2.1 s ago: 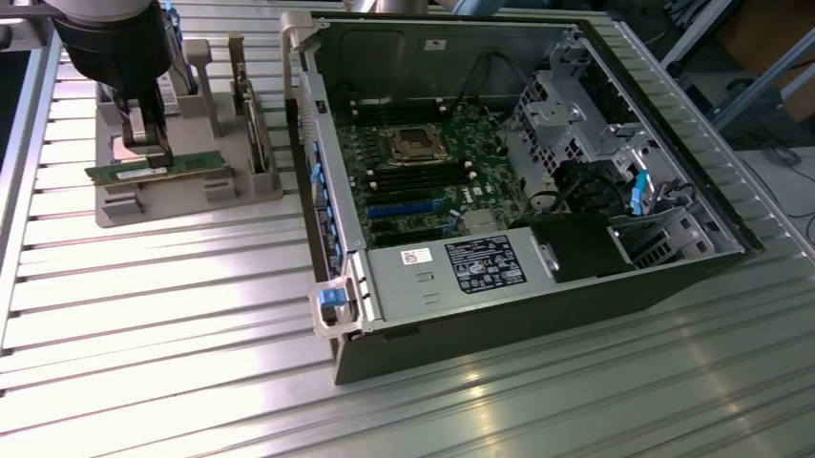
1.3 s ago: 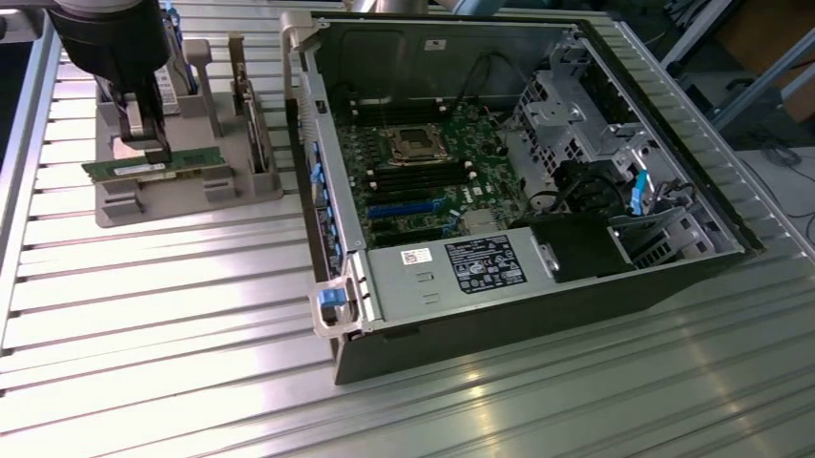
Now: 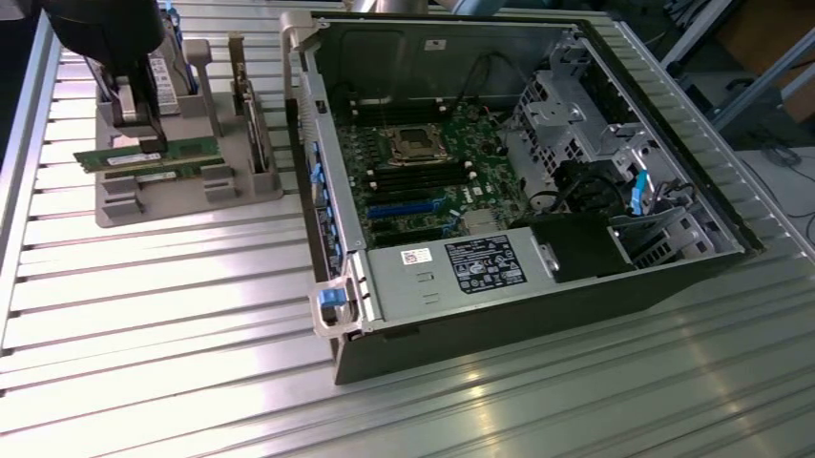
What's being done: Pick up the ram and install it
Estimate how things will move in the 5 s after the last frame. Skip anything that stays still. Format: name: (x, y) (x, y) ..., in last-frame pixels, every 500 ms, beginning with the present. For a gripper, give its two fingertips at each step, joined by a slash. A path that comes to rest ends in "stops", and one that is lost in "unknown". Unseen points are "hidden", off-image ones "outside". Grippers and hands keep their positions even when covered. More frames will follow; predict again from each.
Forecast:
green RAM stick: (146, 154) (145, 151) (142, 146) (139, 140) (138, 137) (136, 134) (134, 130) (132, 126) (130, 123) (127, 120) (124, 114)
black robot gripper: (153, 151)/(152, 145) (151, 148)/(150, 142) (149, 143)/(148, 137) (146, 136)/(145, 130) (146, 133)/(144, 127) (144, 130)/(142, 124) (141, 126)/(140, 120) (140, 122)/(139, 116) (138, 118)/(137, 112) (136, 114)/(135, 108) (133, 109)/(132, 102)

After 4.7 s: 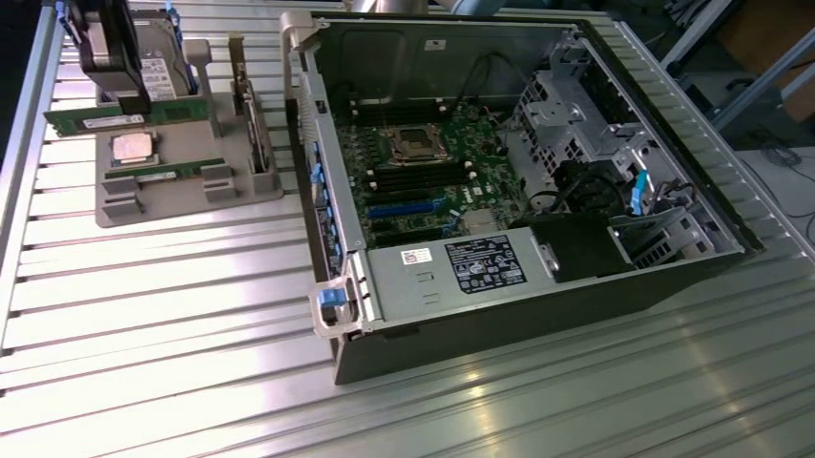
green RAM stick: (126, 118) (123, 111) (120, 104) (116, 98) (112, 92) (109, 85) (106, 79) (102, 72) (99, 65) (96, 59) (95, 53)
black robot gripper: (135, 113)/(134, 107) (132, 106)/(131, 100) (129, 99)/(128, 93) (126, 93)/(125, 87) (123, 87)/(122, 80) (120, 80)/(119, 74) (117, 73)/(116, 67) (114, 66)/(113, 59) (110, 59)/(110, 52) (107, 51)/(107, 45) (106, 45)/(106, 39)

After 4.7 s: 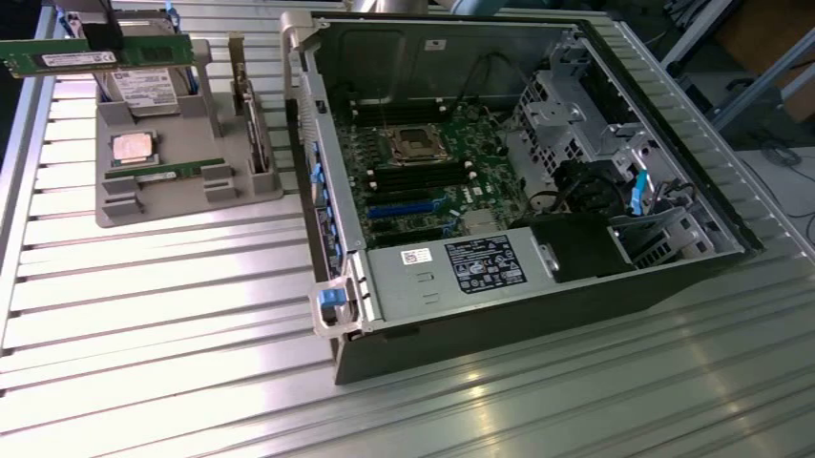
green RAM stick: (94, 56) (96, 51) (97, 46) (98, 42) (99, 37) (117, 37) (136, 37) (150, 37) (166, 37) (181, 37) (197, 37)
black robot gripper: (106, 48)/(106, 42) (107, 44)/(107, 37) (108, 39)/(108, 32) (109, 34)/(109, 28) (111, 29)/(111, 23) (129, 29)/(129, 23) (149, 31)/(149, 24) (161, 31)/(161, 24) (177, 31)/(177, 24) (193, 31)/(193, 24) (209, 31)/(209, 25)

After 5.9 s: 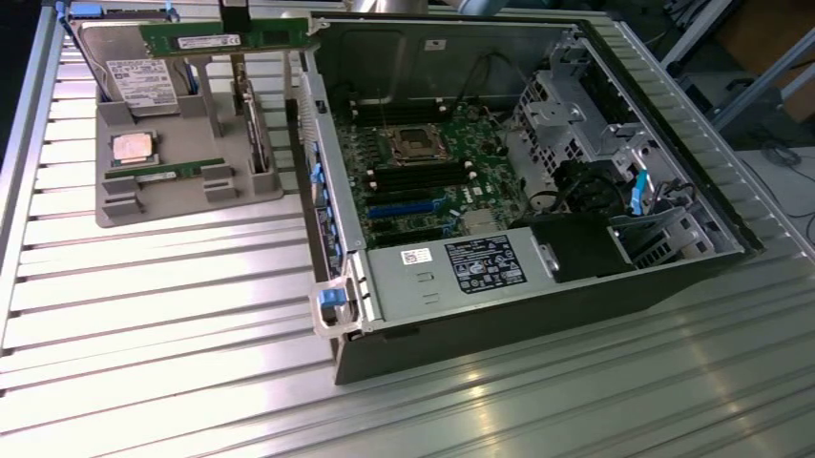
green RAM stick: (225, 37) (239, 38) (249, 38) (260, 38) (269, 38) (279, 38) (288, 38) (299, 38) (310, 38) (317, 39) (322, 39)
black robot gripper: (237, 32)/(237, 25) (250, 32)/(250, 25) (261, 32)/(260, 25) (271, 32)/(270, 25) (281, 32)/(280, 26) (291, 33)/(290, 26) (301, 33)/(300, 27) (312, 33)/(311, 27) (323, 33)/(322, 27) (330, 33)/(329, 27) (335, 33)/(334, 27)

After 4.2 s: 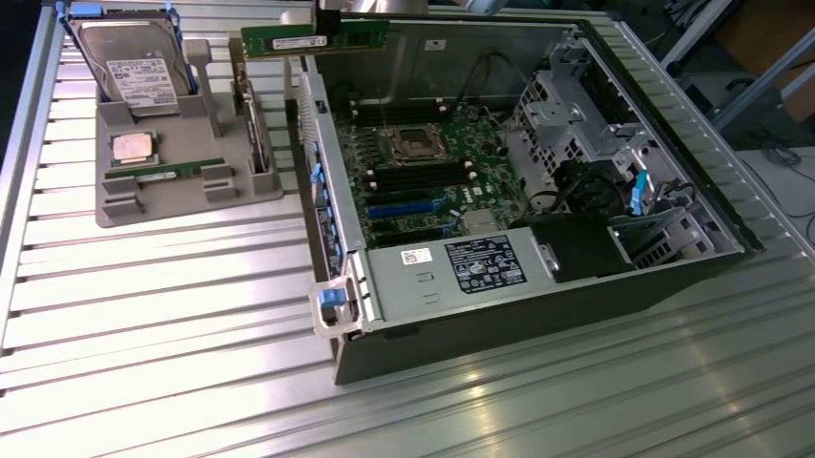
green RAM stick: (315, 38) (319, 39) (325, 39) (333, 39) (340, 39) (348, 39) (353, 39) (359, 40) (367, 41) (378, 41) (385, 38)
black robot gripper: (327, 33)/(326, 27) (332, 33)/(331, 27) (338, 33)/(337, 27) (347, 34)/(345, 28) (354, 34)/(352, 28) (360, 34)/(359, 28) (367, 34)/(365, 28) (373, 35)/(372, 28) (381, 36)/(379, 29) (392, 36)/(391, 29) (400, 33)/(398, 27)

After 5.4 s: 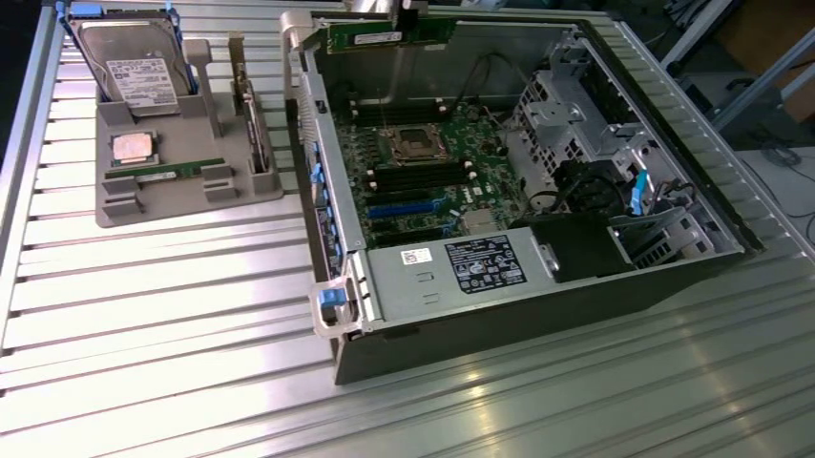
green RAM stick: (390, 36) (400, 36) (411, 36) (421, 36) (430, 36) (439, 37) (448, 37) (455, 37) (463, 37) (474, 37) (480, 37)
black robot gripper: (405, 31)/(402, 24) (415, 31)/(413, 24) (426, 31)/(423, 24) (436, 31)/(434, 24) (445, 31)/(443, 25) (454, 31)/(452, 25) (463, 32)/(461, 25) (470, 32)/(468, 25) (478, 32)/(476, 26) (489, 33)/(487, 27) (497, 33)/(494, 27)

